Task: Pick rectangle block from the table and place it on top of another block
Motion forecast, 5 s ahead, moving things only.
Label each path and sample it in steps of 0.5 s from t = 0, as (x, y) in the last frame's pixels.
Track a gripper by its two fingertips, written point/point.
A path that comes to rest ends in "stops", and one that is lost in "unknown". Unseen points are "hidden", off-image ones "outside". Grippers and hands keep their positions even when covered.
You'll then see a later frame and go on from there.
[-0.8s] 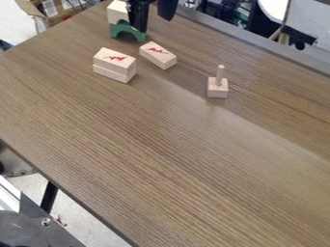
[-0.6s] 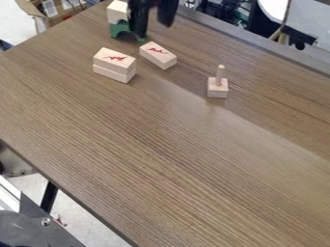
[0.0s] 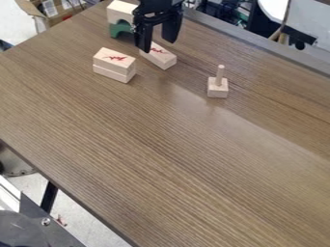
wooden rectangular block with red mark: (158, 55) (158, 55) (158, 55) (158, 55) (158, 55) (153, 48) (154, 38) (145, 38) (135, 37) (126, 40) (121, 44)
black robot gripper: (145, 52)/(169, 41) (147, 55)/(171, 45) (148, 55)/(172, 46) (150, 60)/(174, 52) (156, 62)/(172, 54) (151, 54)/(167, 45) (151, 44)/(170, 34) (144, 45)/(161, 34) (134, 43)/(151, 32) (126, 47)/(143, 36) (121, 51)/(137, 40)

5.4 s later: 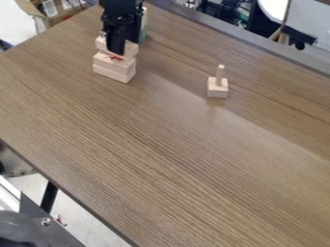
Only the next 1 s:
black robot gripper: (117, 54)/(132, 42) (113, 56)/(129, 44) (109, 58)/(129, 43)

